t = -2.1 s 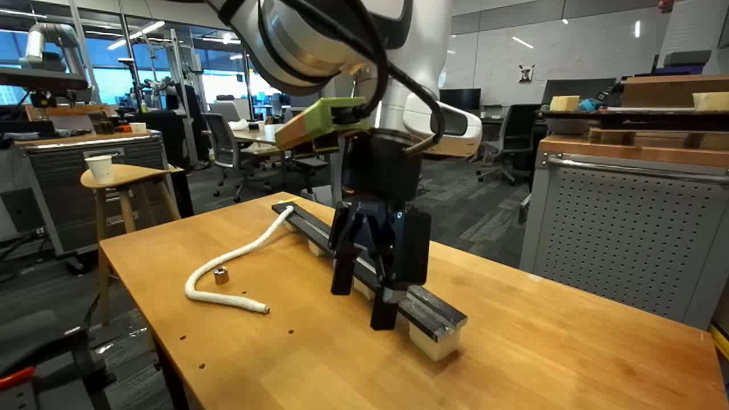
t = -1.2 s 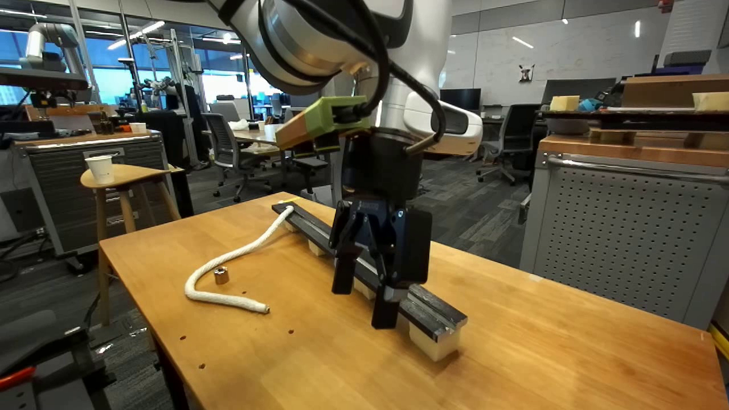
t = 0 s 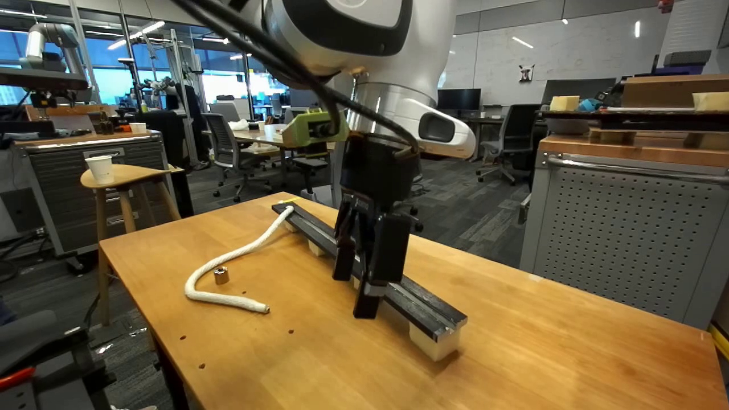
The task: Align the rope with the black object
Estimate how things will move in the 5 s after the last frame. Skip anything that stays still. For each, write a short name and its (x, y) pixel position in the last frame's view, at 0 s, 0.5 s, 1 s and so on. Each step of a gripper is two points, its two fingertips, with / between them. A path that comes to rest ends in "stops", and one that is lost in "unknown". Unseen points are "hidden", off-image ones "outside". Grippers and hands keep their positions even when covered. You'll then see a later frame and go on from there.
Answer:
white rope: (232, 264) (232, 264) (232, 264) (232, 264) (232, 264) (232, 264) (232, 264) (233, 264) (235, 263) (236, 259) (248, 249)
gripper: (363, 316)/(341, 281) (345, 307)/(345, 273) (306, 318)/(318, 288) (272, 323)/(288, 295) (247, 312)/(271, 285) (232, 310)/(258, 284) (228, 312)/(250, 292) (246, 304)/(252, 298) (249, 303)/(253, 300) (244, 290)/(247, 288) (260, 257)/(262, 255)

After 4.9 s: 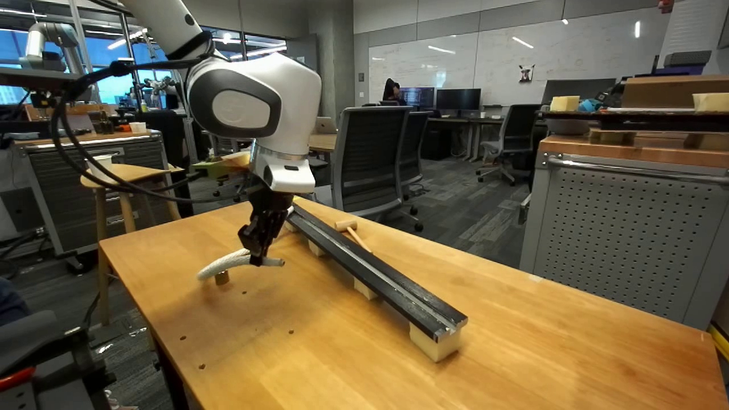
white rope: (244, 252) (261, 243) (282, 237) (310, 240) (337, 243) (358, 243) (360, 253) stops
gripper: (255, 265)/(258, 262) (277, 238)/(280, 236) (313, 225)/(315, 223) (345, 221)/(347, 219) (393, 231)/(395, 228) (426, 244)/(428, 241) (415, 277)/(418, 274) (419, 302)/(422, 298) (421, 305)/(425, 301) stops

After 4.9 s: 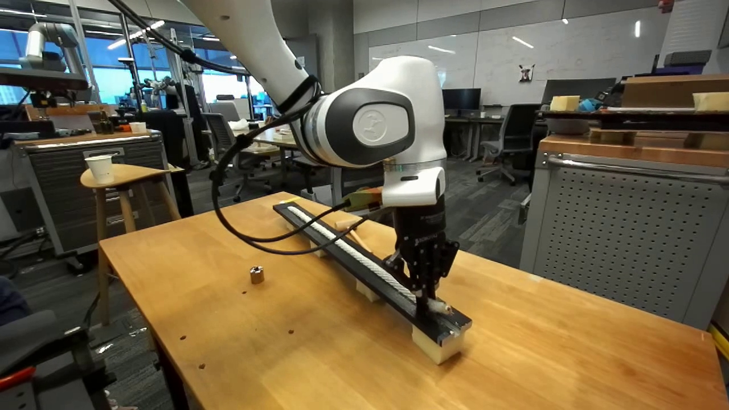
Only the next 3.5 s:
gripper: (423, 308)/(428, 306) (422, 307)/(427, 305) (421, 310)/(431, 305) (417, 311)/(450, 295) (393, 291)/(419, 269) (391, 272)/(399, 248) (379, 268)/(378, 245) (378, 268)/(376, 244)

